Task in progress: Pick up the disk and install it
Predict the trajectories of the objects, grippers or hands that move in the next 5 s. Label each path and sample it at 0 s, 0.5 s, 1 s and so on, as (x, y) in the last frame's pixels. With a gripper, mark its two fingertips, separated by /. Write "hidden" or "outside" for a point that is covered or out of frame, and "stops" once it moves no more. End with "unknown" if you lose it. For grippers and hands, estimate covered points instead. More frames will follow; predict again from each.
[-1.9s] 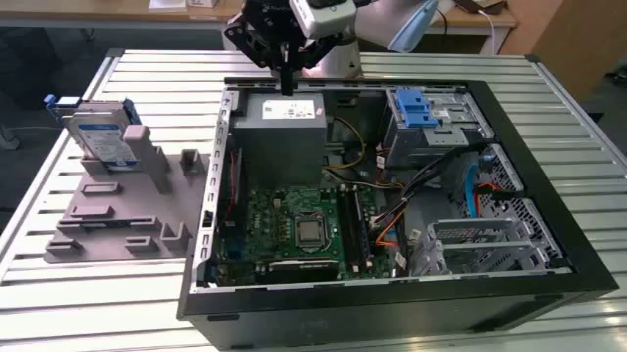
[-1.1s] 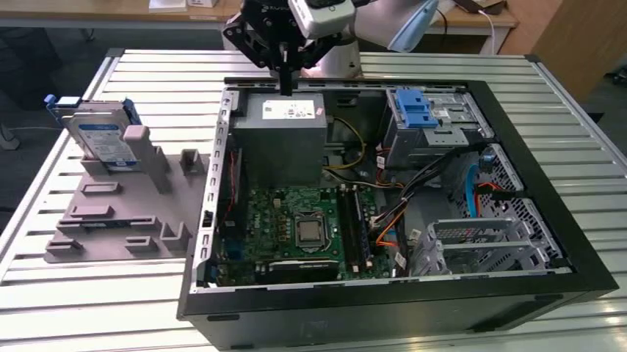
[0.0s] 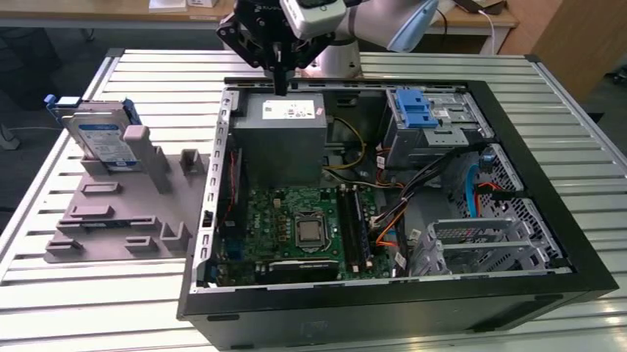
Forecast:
gripper: (284, 92)/(284, 92) (282, 92)/(281, 92) (280, 92)/(280, 92) (280, 92)/(279, 92) (279, 92)/(278, 92) (277, 92)/(277, 92) (276, 92)/(276, 92) (275, 92)/(274, 92) stops

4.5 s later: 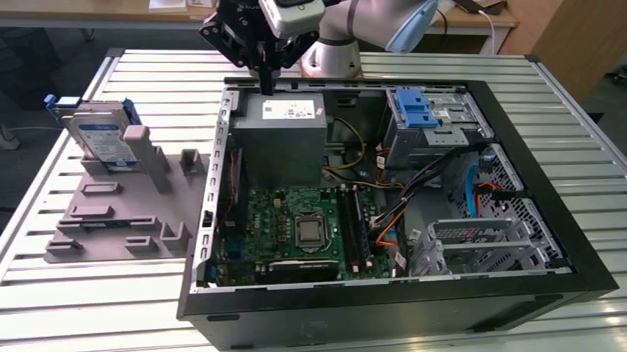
gripper: (271, 92)/(271, 92) (270, 92)/(269, 92) (268, 92)/(268, 92) (267, 92)/(266, 92) (265, 92)/(265, 92) (264, 92)/(264, 92) (263, 92)/(263, 92) (262, 92)/(262, 92) stops

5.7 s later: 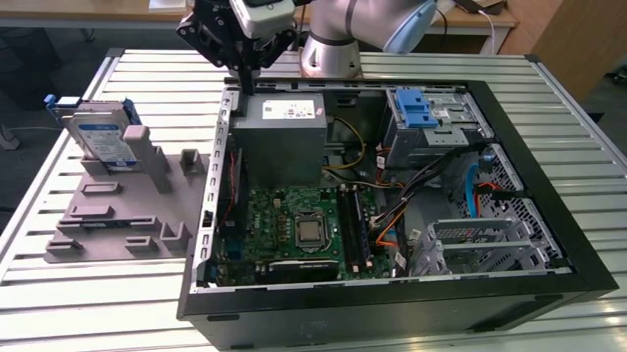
gripper: (253, 92)/(253, 92) (250, 90)/(249, 90) (249, 90)/(248, 90) (249, 90)/(248, 90) (248, 90)/(247, 90) (246, 91)/(245, 91) (242, 91)/(241, 91) (238, 91)/(237, 91) (234, 91)/(234, 91) (231, 91)/(231, 91) (228, 91)/(228, 91)

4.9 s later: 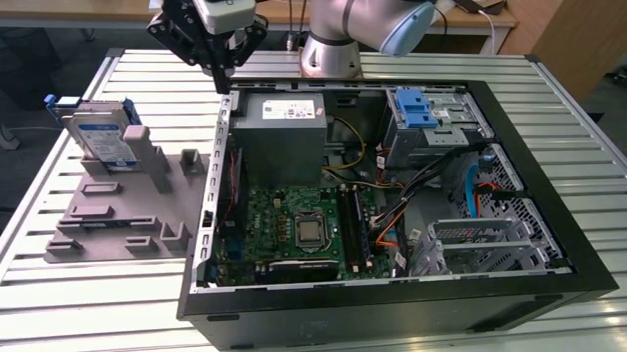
gripper: (229, 91)/(228, 91) (226, 91)/(225, 91) (223, 91)/(222, 91) (220, 91)/(219, 91) (217, 91)/(217, 91) (214, 91)/(214, 91) (212, 91)/(211, 91) (209, 91)/(208, 91) (206, 91)/(206, 91) (204, 91)/(203, 91) (201, 91)/(201, 91)

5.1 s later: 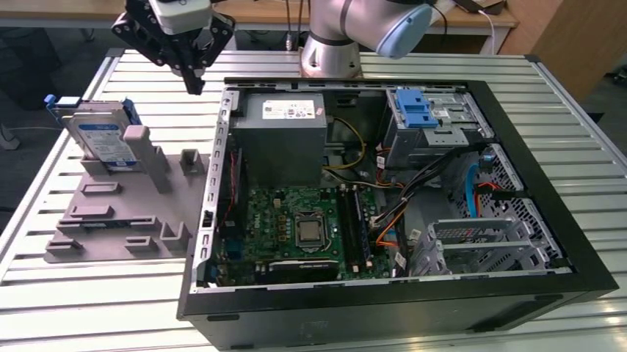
gripper: (201, 91)/(200, 91) (198, 91)/(198, 91) (196, 91)/(196, 91) (194, 91)/(193, 91) (191, 91)/(191, 91) (189, 91)/(188, 91) (186, 92)/(185, 91) (183, 92)/(183, 92) (181, 92)/(180, 92) (178, 92)/(178, 92) (175, 92)/(175, 92)

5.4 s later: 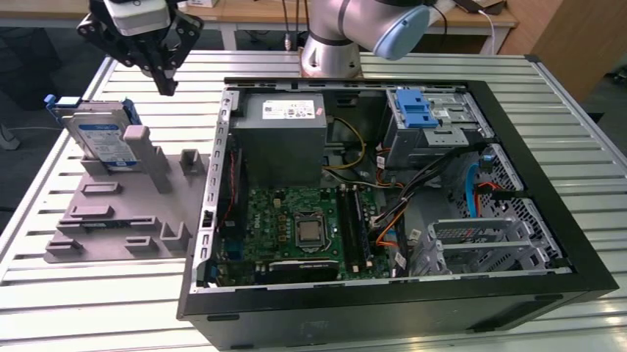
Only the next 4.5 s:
gripper: (173, 92)/(173, 92) (171, 92)/(170, 92) (169, 92)/(168, 92) (168, 92)/(168, 92) (167, 92)/(167, 92) (166, 91)/(166, 91) (165, 91)/(164, 91) (163, 89)/(162, 89) (159, 89)/(159, 89) (157, 88)/(156, 88)

